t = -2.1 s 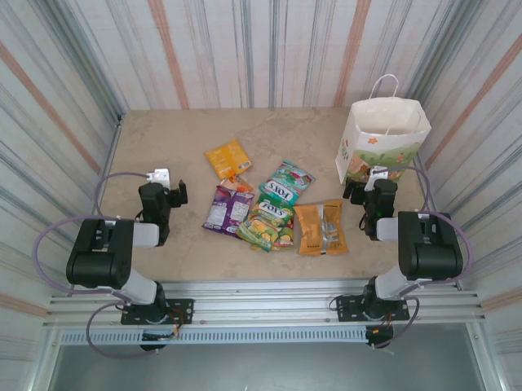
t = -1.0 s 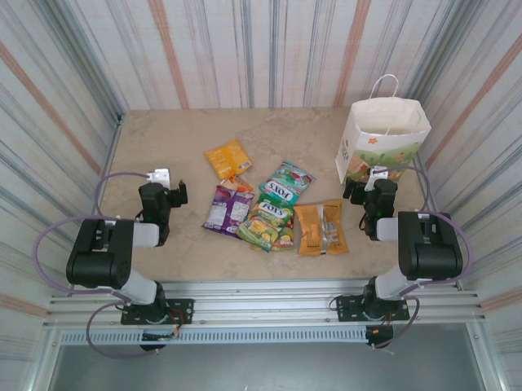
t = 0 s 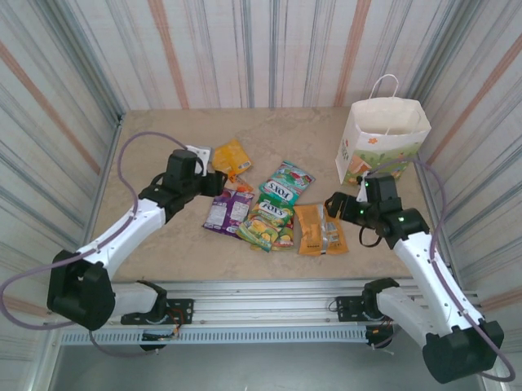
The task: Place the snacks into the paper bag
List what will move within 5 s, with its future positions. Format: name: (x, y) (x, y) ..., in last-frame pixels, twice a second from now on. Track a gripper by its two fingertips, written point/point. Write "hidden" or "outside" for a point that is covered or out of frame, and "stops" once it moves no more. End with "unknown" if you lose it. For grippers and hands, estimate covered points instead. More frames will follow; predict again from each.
large orange snack pouch with silver seam: (321, 228) (321, 228) (321, 228) (320, 228) (319, 231) (318, 233) (319, 231) (331, 215) (338, 186) (322, 168) (314, 165)
robot's left gripper: (207, 174)/(226, 177) (225, 187)/(241, 188) (273, 200)/(278, 203) (311, 213)/(313, 215) (311, 226)/(312, 227) (303, 219)/(305, 220) (304, 220)/(306, 222) (300, 199)/(306, 202) (280, 167)/(288, 173) (284, 162)/(287, 172) (294, 167)/(293, 177)
robot's right gripper: (327, 204)/(353, 212) (336, 204)/(352, 216) (331, 199)/(342, 212) (327, 199)/(336, 211) (325, 201)/(334, 213) (325, 211)/(334, 222) (329, 216)/(332, 220) (342, 206)/(342, 206) (351, 175)/(351, 175) (341, 156)/(341, 156) (333, 154)/(333, 154)

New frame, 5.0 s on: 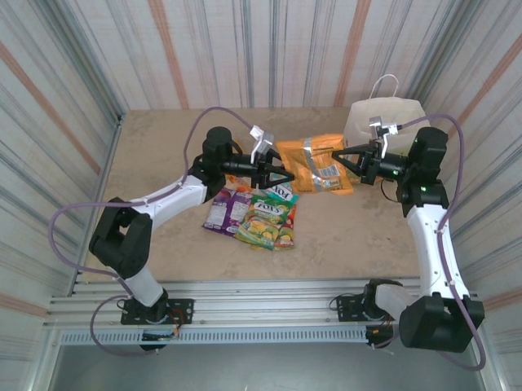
large orange snack pouch with silver seam: (314, 165) (314, 164) (314, 143) (314, 118) (309, 98) (287, 100) (271, 102) (267, 106) (263, 109) stops
white printed paper bag: (381, 140) (381, 140) (381, 140) (381, 140) (381, 140) (381, 140) (378, 145) (370, 157) (363, 170) (358, 182) (354, 182)
robot's left gripper: (294, 167)/(293, 177) (295, 171)/(294, 173) (294, 159)/(294, 159) (303, 115)/(303, 115) (292, 113)/(292, 113) (264, 112)/(264, 112) (258, 115)/(258, 115) (255, 119)/(255, 119) (249, 127)/(249, 127) stops
robot's right gripper: (333, 154)/(333, 154) (333, 154)/(333, 154) (340, 155)/(355, 142) (364, 149)/(385, 149) (355, 124)/(373, 129) (349, 118)/(368, 120) (345, 130)/(352, 130) (346, 139)/(346, 139) (340, 160)/(340, 160) (330, 167)/(330, 167) (323, 163)/(328, 164)

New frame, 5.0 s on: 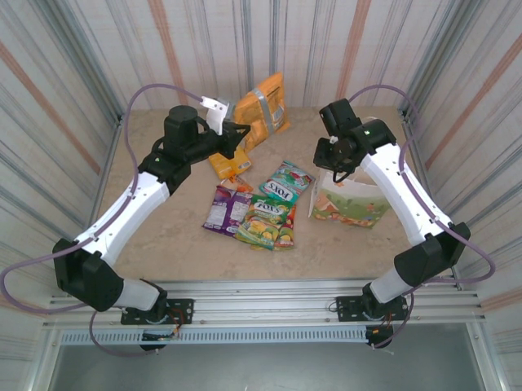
large orange snack pouch with silver seam: (261, 112) (262, 115) (280, 114) (292, 123) (298, 134) (312, 131) (342, 118) (364, 127) (360, 146) hidden hidden
robot's left gripper: (248, 128)/(248, 128) (249, 130)/(249, 130) (260, 127)/(261, 127) (275, 137)/(275, 137) (277, 143)/(277, 143) (279, 143)/(279, 144) (273, 126)/(279, 143) (266, 133)/(274, 149) (265, 144)/(272, 158) (263, 149)/(271, 160) (251, 159)/(261, 165)
robot's right gripper: (323, 162)/(328, 164) (314, 158)/(332, 163) (315, 141)/(338, 142) (333, 144)/(350, 132) (325, 141)/(332, 127) (326, 134)/(326, 134) (363, 119)/(363, 119) (391, 128)/(391, 128) (375, 144)/(375, 144) (370, 153)/(377, 147) (353, 160)/(363, 155)

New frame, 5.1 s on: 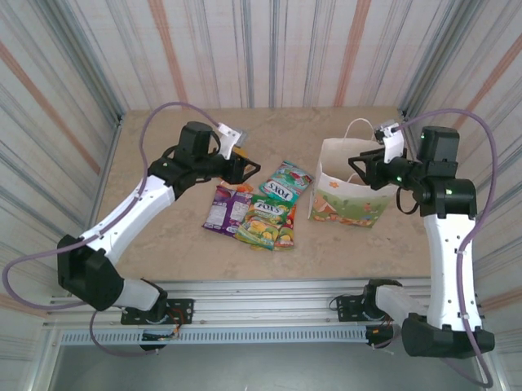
green Fox's candy packet: (263, 222) (263, 222) (263, 222) (264, 222) (264, 222) (265, 223) (263, 211) (266, 185) (273, 156) (286, 141) (296, 144)
robot's left gripper: (248, 163)/(259, 168) (234, 201)/(244, 200) (237, 213)/(247, 211) (241, 221)/(250, 220) (245, 227)/(254, 225) (251, 227)/(252, 226) (249, 212)/(250, 212) (247, 193)/(248, 193) (250, 162)/(251, 163) (257, 146)/(258, 147) (263, 144)/(263, 145)
robot's right gripper: (350, 162)/(360, 157) (316, 187)/(329, 184) (297, 219)/(313, 215) (291, 225)/(308, 222) (294, 224)/(308, 222) (300, 219)/(312, 218) (305, 209)/(316, 207) (298, 197)/(311, 193) (294, 179)/(309, 170) (296, 160)/(311, 148) (297, 158)/(303, 145)

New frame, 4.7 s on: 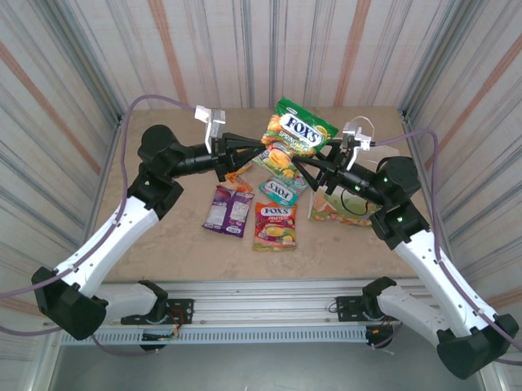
green Fox's candy packet: (294, 139) (302, 143) (323, 123) (353, 110) (371, 117) (368, 136) (359, 156) (351, 175) hidden (351, 179) (351, 179)
robot's left gripper: (263, 145)/(263, 147) (265, 144)/(265, 144) (260, 133)/(267, 147) (245, 142)/(262, 155) (245, 156)/(262, 167) (246, 157)/(263, 169) (248, 158)/(263, 169) (242, 165)/(258, 170) (213, 183)/(226, 180) (206, 196)/(221, 190) (214, 194)/(226, 188)
robot's right gripper: (294, 159)/(305, 143) (300, 153)/(302, 148) (316, 142)/(318, 140) (355, 108)/(358, 105) (380, 119)/(382, 115) (363, 144)/(364, 141) (363, 146)/(371, 134) (350, 143)/(365, 131) (299, 169)/(315, 161) (263, 194)/(278, 185) (248, 199)/(263, 191)

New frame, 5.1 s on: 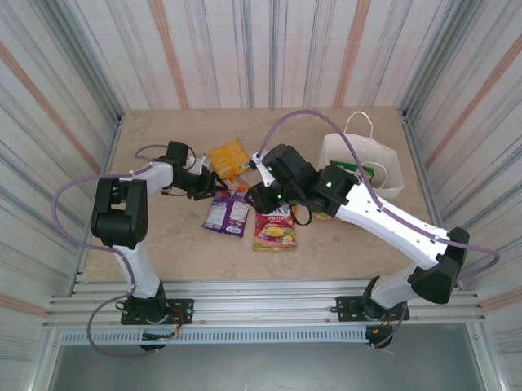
purple snack packet: (228, 212) (231, 215) (230, 215) (224, 198) (236, 169) (253, 143) (271, 139) (273, 140) (272, 141) (284, 131) (300, 116)
robot's left gripper: (216, 194)/(227, 189) (221, 198)/(226, 195) (222, 196)/(222, 196) (220, 180)/(220, 180) (226, 153)/(226, 153) (240, 125)/(240, 125) (255, 124)/(255, 124) (255, 121)/(255, 121) (256, 119)/(256, 119) (252, 114)/(258, 121) (244, 126)/(257, 135)
robot's right gripper: (247, 200)/(262, 191) (246, 198)/(260, 190) (255, 196)/(269, 189) (259, 187)/(273, 180) (265, 177)/(280, 167) (283, 160)/(300, 147) (279, 153)/(294, 137) (278, 155)/(286, 141) (281, 148)/(283, 145) (285, 146)/(287, 143) (329, 111)/(332, 108)

